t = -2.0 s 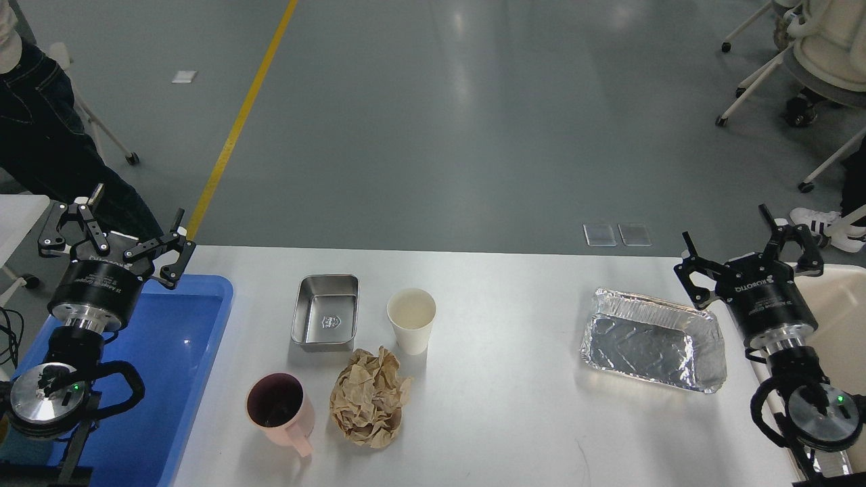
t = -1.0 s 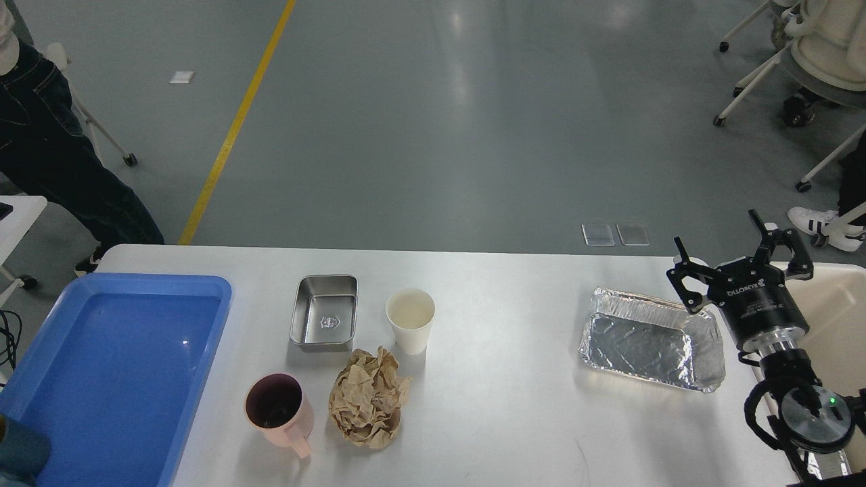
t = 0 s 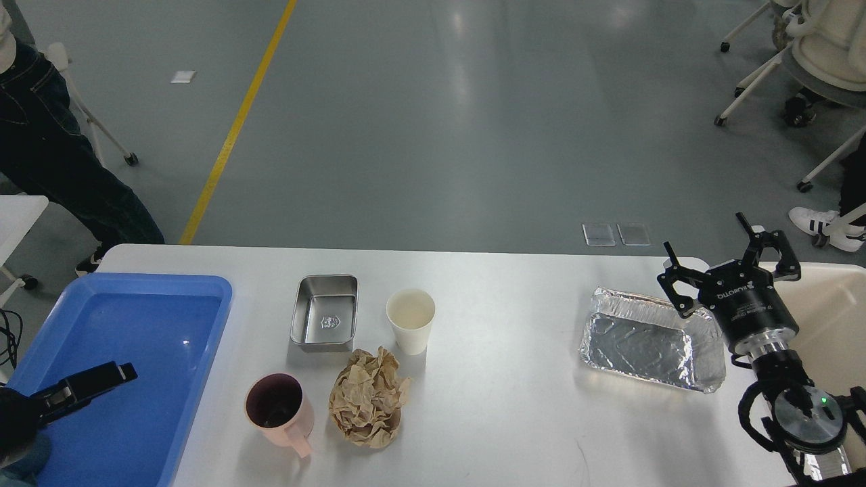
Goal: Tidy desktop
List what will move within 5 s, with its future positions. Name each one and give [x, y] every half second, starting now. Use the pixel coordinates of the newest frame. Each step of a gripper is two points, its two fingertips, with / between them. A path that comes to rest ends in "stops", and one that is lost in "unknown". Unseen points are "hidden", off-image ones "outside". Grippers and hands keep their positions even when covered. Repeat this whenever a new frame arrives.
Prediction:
pink mug: [280, 411] [280, 411] [280, 411] [280, 411] [280, 411] [280, 411] [227, 376] [170, 337] [132, 383] [89, 447] [119, 439]
left gripper: [115, 367]/[135, 372] [160, 368]/[178, 372] [213, 363]/[229, 365] [249, 384]/[262, 387] [257, 399]/[264, 405] [263, 410]/[265, 419] [208, 368]/[205, 378] [147, 322]/[140, 333] [109, 372]/[103, 383] [63, 443]/[58, 454] [92, 439]/[90, 448]
right gripper: [666, 243]/[739, 214] [664, 247]/[737, 216] [660, 249]/[732, 218] [660, 248]/[732, 217] [663, 248]/[735, 217] [666, 249]/[737, 218] [661, 244]/[732, 213] [655, 238]/[727, 207] [653, 240]/[724, 209] stops

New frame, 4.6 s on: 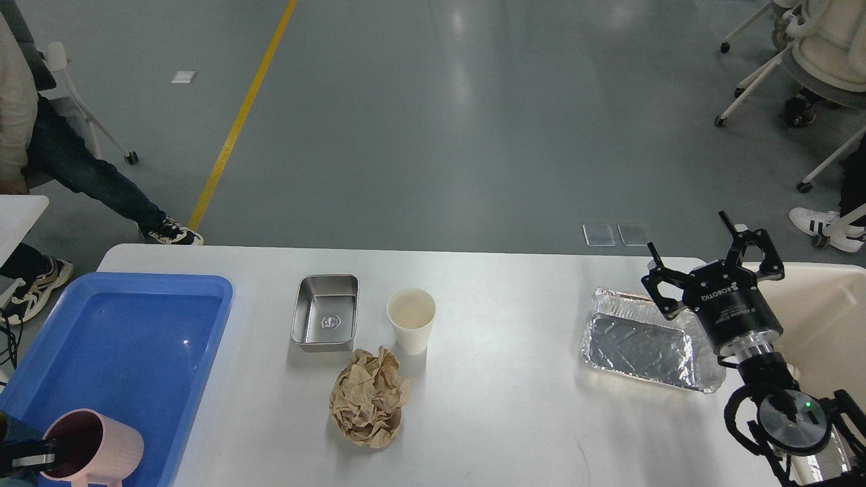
pink mug: [92, 450] [120, 438] stops
small steel container: [326, 313] [326, 313] [326, 313] [326, 313] [326, 313] [326, 313] [326, 313] [327, 313] [330, 313] [312, 279] [260, 228]
left gripper: [68, 448]/[62, 459] [90, 425]/[97, 433] [89, 344]/[142, 350] [157, 281]/[203, 290] [157, 280]/[205, 287] [213, 286]/[246, 291] [276, 300]/[292, 305] [309, 313]/[316, 317] [309, 322]/[312, 330] [288, 290]/[289, 299] [232, 240]/[233, 248]

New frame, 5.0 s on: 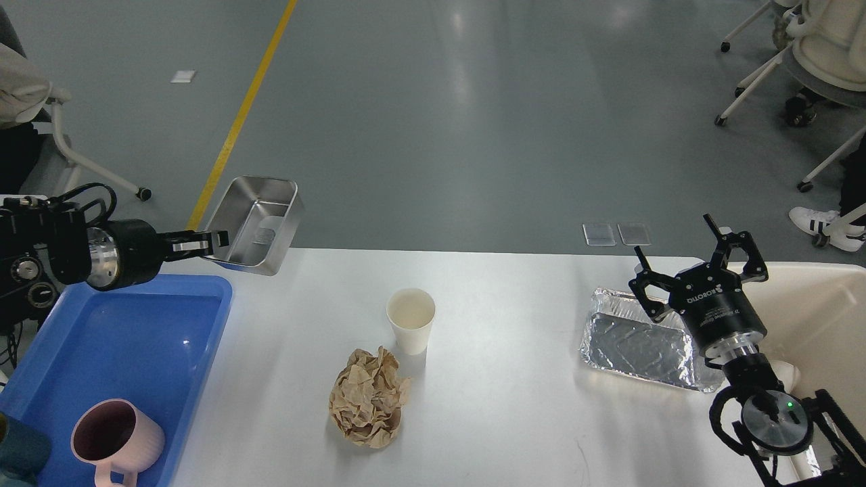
small steel container: [254, 225] [116, 247] [86, 296] [146, 331] stops
left gripper: [226, 237]/[227, 245] [84, 265]/[89, 272] [59, 305]/[65, 315] [106, 314]/[114, 320] [85, 183]/[69, 233] [93, 115]/[133, 179] [76, 174]/[156, 212] [107, 207]/[177, 238] [156, 228]/[217, 263] [164, 223]/[219, 262] [170, 220]/[222, 261]
right gripper: [637, 248]/[706, 215] [625, 249]/[693, 216] [623, 250]/[690, 218] [624, 252]/[691, 218] [623, 252]/[690, 218] [617, 262]/[677, 222] [674, 262]/[708, 210] [706, 250]/[694, 206] [765, 289]/[765, 281] [780, 330]/[773, 320] [777, 361]/[767, 349]

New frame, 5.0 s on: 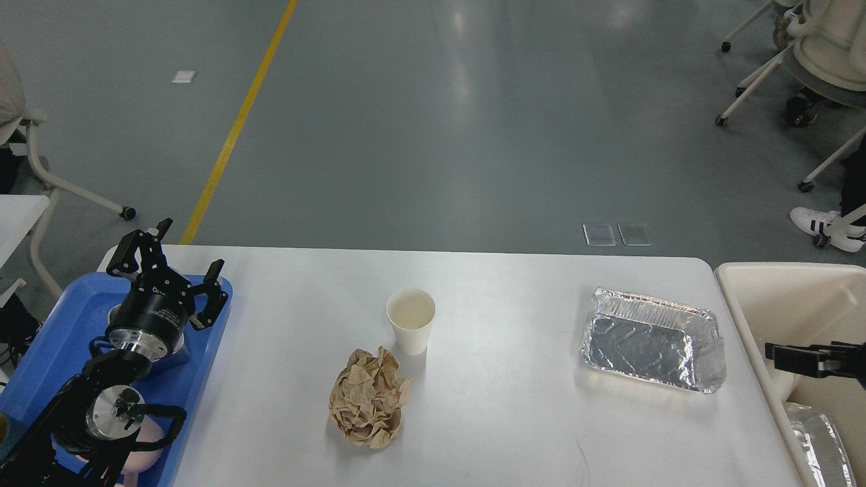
aluminium foil tray: [652, 341] [652, 341] [652, 341] [652, 341] [650, 340] [646, 338] [639, 330] [719, 265] [681, 215] [598, 234] [567, 240]
left gripper: [171, 221]/[222, 261] [168, 224]/[219, 265] [168, 228]/[218, 270] [176, 231]/[224, 273] [179, 234]/[227, 276] [183, 236]/[230, 278] [185, 238]/[231, 280] [185, 239]/[231, 281] [178, 244]/[223, 286] [176, 235]/[222, 277] [201, 240]/[243, 284]
right gripper: [775, 361]/[766, 349] [768, 347]/[760, 335] [721, 339]/[715, 332] [700, 348]/[695, 342] [690, 356]/[687, 350] [691, 361]/[690, 353] [688, 358]/[691, 349] [771, 301]/[775, 292] [733, 254]/[734, 246] [652, 257]/[654, 249] [622, 257]/[624, 250]

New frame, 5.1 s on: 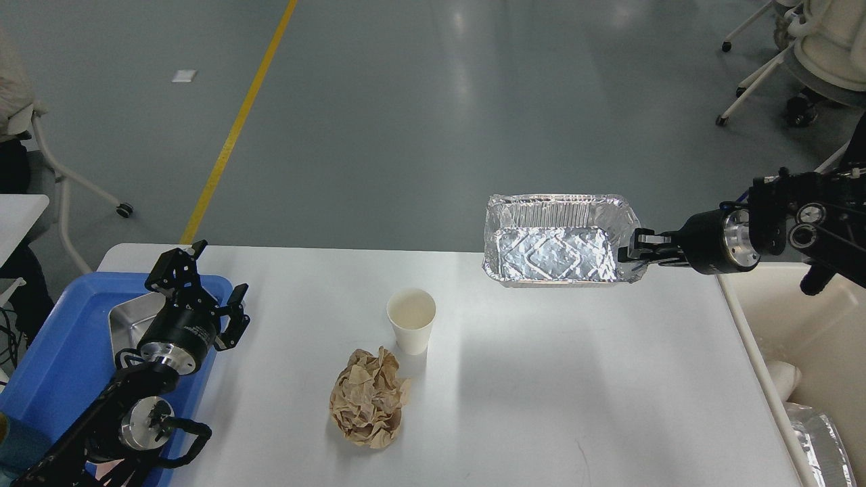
aluminium foil tray: [564, 241] [563, 243] [560, 244] [558, 240] [561, 243] [562, 248] [562, 248] [561, 249] [560, 249] [556, 254] [552, 258]
white paper cup: [411, 321] [411, 321] [411, 321] [411, 321] [411, 321] [411, 321] [411, 321] [411, 321] [411, 321] [353, 267] [291, 209]
left gripper: [204, 241]/[246, 285] [166, 233]/[180, 280] [107, 230]/[94, 274] [72, 280]/[80, 288] [84, 307]/[108, 312] [219, 272]/[237, 276] [333, 277]/[348, 280] [381, 300]/[391, 305] [404, 310]/[403, 321] [340, 255]/[338, 265] [272, 196]/[269, 204]
right gripper: [620, 257]/[621, 250] [617, 260]/[618, 253] [613, 260]/[614, 253] [612, 257]/[613, 249] [613, 261]/[615, 253] [615, 266]/[616, 257] [613, 267]/[614, 259] [613, 269]/[614, 261] [612, 268]/[613, 260] [608, 274]/[609, 266] [603, 280]/[605, 272]

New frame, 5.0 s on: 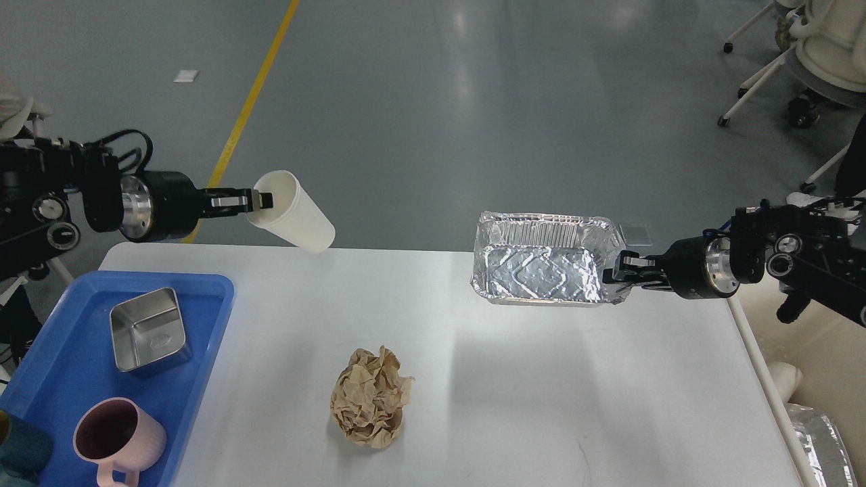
aluminium foil tray: [552, 258] [546, 256] [539, 253] [534, 252] [532, 255] [535, 258] [538, 261] [535, 263] stops
white paper cup: [291, 211] [402, 168] [514, 186] [547, 237] [568, 241] [571, 246] [571, 248] [566, 250] stops
left gripper: [272, 198]/[269, 206] [385, 144]/[382, 156] [505, 157]/[502, 172] [547, 212]/[542, 225] [571, 206]/[566, 218] [469, 150]/[473, 159] [305, 145]/[317, 151] [161, 260]/[175, 264] [197, 309]/[213, 314] [329, 362]/[340, 367] [360, 372]/[356, 388]
right gripper: [604, 280]/[605, 272] [597, 277]/[598, 269] [591, 273]/[592, 265] [586, 271]/[587, 263] [583, 274]/[585, 266] [586, 279]/[588, 271] [588, 284]/[590, 276] [586, 286]/[588, 278] [587, 288]/[588, 280] stops

